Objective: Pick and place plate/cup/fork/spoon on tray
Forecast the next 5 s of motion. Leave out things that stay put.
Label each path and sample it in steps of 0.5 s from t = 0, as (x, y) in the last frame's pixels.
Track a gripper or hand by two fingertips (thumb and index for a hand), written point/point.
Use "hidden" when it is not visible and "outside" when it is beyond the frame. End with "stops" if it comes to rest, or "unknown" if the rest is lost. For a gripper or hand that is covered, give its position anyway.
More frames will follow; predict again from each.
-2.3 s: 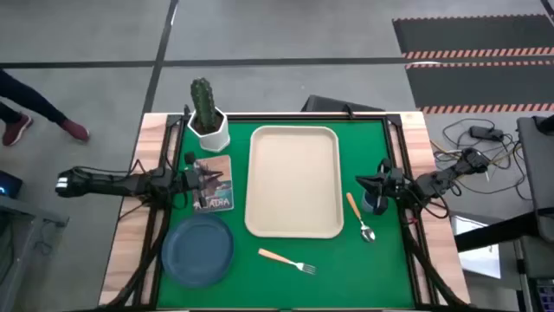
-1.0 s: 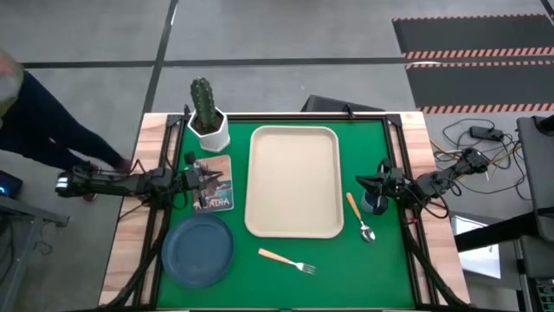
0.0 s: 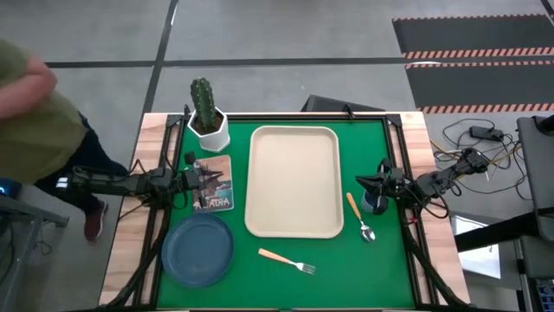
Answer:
light grey tray: hidden hidden (10, 175) (19, 166) (17, 168) (16, 170) (20, 172) (22, 159) (23, 141) (26, 128) (32, 112)
hand on the right: outside outside (2, 163)/(7, 170) (29, 153)/(26, 170) (36, 156)/(41, 171) (42, 159)/(55, 172) (53, 158)/(62, 173) (61, 141)/(72, 154) (61, 120)/(75, 135) (69, 110)/(80, 125) (82, 100)/(86, 113)
robot's left gripper: (224, 175)/(224, 175) (224, 175)/(224, 175) (224, 175)/(224, 175) (225, 177)/(225, 177) (220, 172)/(220, 172) (231, 171)/(231, 171) (277, 181)/(277, 181) (314, 190)/(314, 190) (348, 199)/(348, 199) (360, 205)/(360, 205) (377, 203)/(377, 203)
robot's right gripper: (354, 181)/(354, 181) (354, 180)/(354, 180) (355, 179)/(355, 179) (358, 176)/(358, 176) (369, 177)/(369, 177) (375, 181)/(375, 181) (386, 187)/(386, 187) (389, 185)/(389, 185) (397, 187)/(397, 187) (400, 189)/(400, 189) (397, 185)/(397, 185)

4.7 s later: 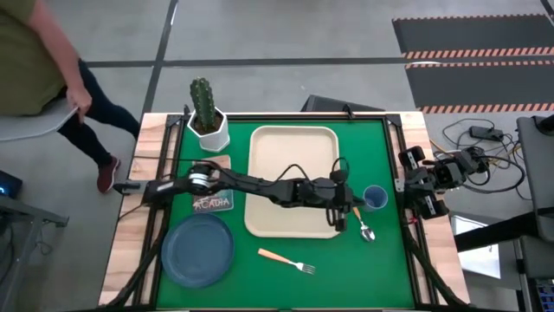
light grey tray: (28, 122) (35, 106) (33, 109) (29, 112) (24, 112) (45, 122) (40, 112) (34, 102) (47, 133) (31, 100) (39, 106)
hand on the right: (73, 107)/(81, 122) (87, 94)/(88, 107) (78, 96)/(80, 111) (64, 99)/(68, 117) (62, 98)/(65, 114) (95, 104)/(97, 120) (85, 103)/(82, 118) (74, 102)/(67, 117) (93, 120)/(94, 134) (70, 103)/(66, 116) (89, 102)/(82, 116)
hand on the left: outside (2, 92)/(2, 103) outside outside outside (2, 127)/(12, 146) outside outside outside outside outside
robot's left gripper: (366, 203)/(366, 203) (375, 199)/(375, 199) (371, 201)/(370, 206) (369, 199)/(368, 208) (358, 204)/(356, 213) (357, 212)/(355, 222) (352, 214)/(350, 224) (355, 206)/(354, 216) stops
robot's right gripper: (400, 188)/(400, 188) (396, 183)/(396, 183) (396, 184)/(396, 184) (389, 179)/(389, 179) (379, 185)/(379, 185) (373, 195)/(373, 195) (378, 200)/(378, 200) (366, 201)/(366, 201) (374, 196)/(374, 196) (369, 196)/(369, 196) (369, 196)/(369, 196)

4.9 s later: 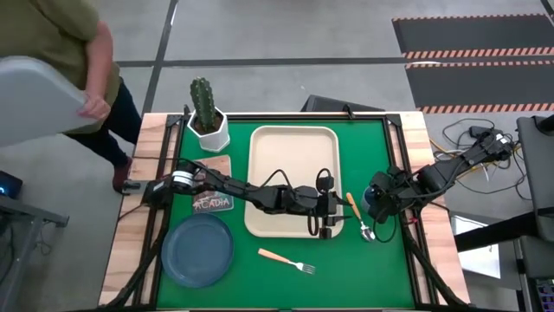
blue cup: (374, 198) (374, 198) (374, 198) (374, 198) (374, 198) (367, 199) (364, 199) (363, 198) (363, 197) stops
light grey tray: (36, 102) (48, 121) (48, 126) (43, 139) (42, 144) (40, 144) (39, 140) (43, 124) (69, 114) (73, 116) (76, 118)
hand on the right: (86, 101)/(78, 114) (100, 106)/(99, 122) (98, 112)/(99, 126) (94, 120)/(103, 131) (93, 120)/(101, 135) (91, 119)/(101, 132) (90, 114)/(100, 125) (54, 62)/(68, 74) outside outside outside
hand on the left: outside (2, 121)/(14, 144) (6, 127)/(19, 139) (3, 136)/(3, 149) (3, 139)/(3, 152) outside (3, 144)/(2, 153) outside (25, 105)/(16, 106) (29, 104)/(19, 104) (33, 104)/(22, 101)
robot's left gripper: (352, 206)/(351, 216) (350, 207)/(350, 217) (350, 207)/(350, 217) (350, 208)/(349, 218) (350, 208)/(350, 218) (350, 208)/(350, 218) (359, 203)/(359, 213) (360, 200)/(360, 209) (356, 197)/(356, 206) (354, 194)/(354, 203) (351, 198)/(351, 201)
robot's right gripper: (369, 196)/(369, 196) (376, 191)/(376, 190) (381, 190)/(383, 187) (394, 190)/(394, 190) (392, 193)/(392, 193) (382, 198)/(382, 198) (379, 197)/(379, 197) (379, 197)/(379, 197) (377, 197)/(378, 197) (375, 193)/(375, 193) (374, 192)/(374, 192)

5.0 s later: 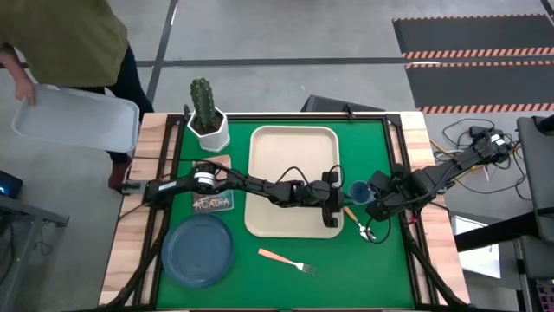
blue cup: (362, 192) (361, 179) (357, 162) (362, 152) (359, 151) (357, 155) (356, 165) (356, 172) (357, 177) (359, 179) (361, 180)
light grey tray: (76, 118) (78, 119) (78, 122) (74, 124) (70, 126) (66, 129) (64, 133) (61, 137) (58, 138) (60, 134) (66, 118)
hand on the right: outside (199, 10)/(215, 15) (190, 24)/(207, 31) (182, 47)/(194, 50) (155, 62)/(164, 69) (138, 72)/(146, 81) (136, 73)/(145, 83) (133, 75)/(144, 83) outside outside (163, 20)/(177, 25)
hand on the left: (33, 104)/(22, 101) (35, 106)/(23, 104) (36, 108)/(24, 107) (32, 109)/(20, 107) (29, 109)/(17, 106) (28, 109)/(15, 107) (27, 112)/(14, 110) (23, 115)/(10, 113) (20, 115)/(6, 112) (24, 109)/(10, 105) (33, 94)/(20, 91)
robot's left gripper: (351, 198)/(351, 201) (352, 199)/(352, 199) (351, 182)/(351, 182) (340, 179)/(340, 180) (318, 179)/(318, 180) (314, 176)/(314, 177) (331, 172)/(334, 180) (340, 167)/(345, 176) (346, 177)/(350, 186) (352, 181)/(354, 185) (359, 188)/(359, 188)
robot's right gripper: (374, 192)/(374, 192) (380, 187)/(380, 187) (371, 167)/(371, 167) (367, 144)/(367, 144) (363, 143)/(363, 143) (359, 145)/(359, 145) (358, 151)/(358, 151) (359, 149)/(359, 149) (359, 150)/(359, 150) (359, 150)/(359, 150) (364, 143)/(364, 143)

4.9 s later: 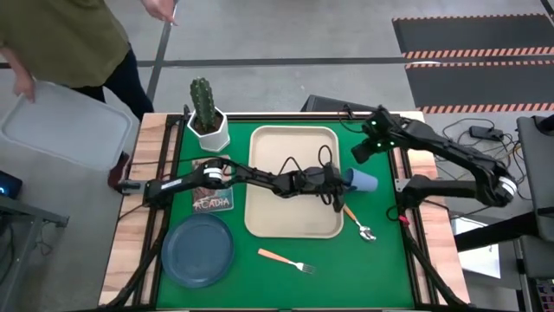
blue cup: (361, 180) hidden hidden hidden hidden hidden hidden hidden (267, 143) stops
light grey tray: (67, 126) (63, 89) (59, 52) (55, 16) hidden hidden hidden hidden hidden hidden hidden
hand on the left: (32, 101)/(19, 96) (35, 70)/(23, 68) (38, 39)/(27, 40) (42, 9)/(31, 11) outside outside outside outside outside outside outside
robot's left gripper: (357, 187)/(357, 187) (340, 185)/(340, 185) (276, 173)/(276, 173) (264, 186)/(264, 186) (271, 156)/(271, 156) (267, 143)/(267, 143) (266, 144)/(267, 144) (265, 141)/(268, 147) (268, 148)/(272, 155) (298, 198)/(299, 207) (300, 199)/(301, 208)
robot's right gripper: (361, 146)/(361, 146) (370, 136)/(370, 136) (371, 140)/(371, 140) (367, 144)/(367, 144) (367, 144)/(367, 144) (367, 144)/(367, 144) (367, 144)/(367, 144) (367, 144)/(367, 144) (365, 154)/(365, 154) (351, 175)/(351, 175) (345, 190)/(345, 190)

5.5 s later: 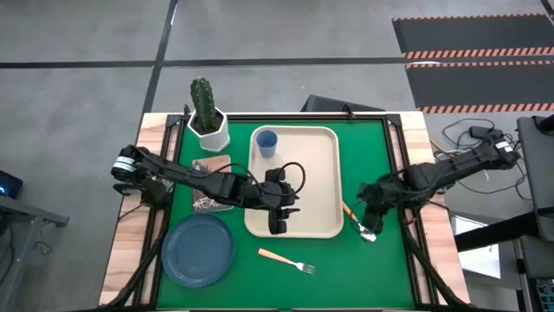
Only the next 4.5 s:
spoon with wooden handle: (358, 222) (358, 222) (358, 222) (360, 218) (363, 213) (365, 208) (346, 206) (324, 206) (310, 211) (306, 213)
robot's right gripper: (364, 220)/(364, 220) (363, 221)/(363, 221) (353, 223)/(357, 216) (353, 223)/(356, 218) (359, 222)/(359, 221) (366, 213)/(367, 211) (340, 211)/(341, 210) (322, 209)/(322, 207) (313, 211)/(313, 209) (310, 206)/(309, 205)

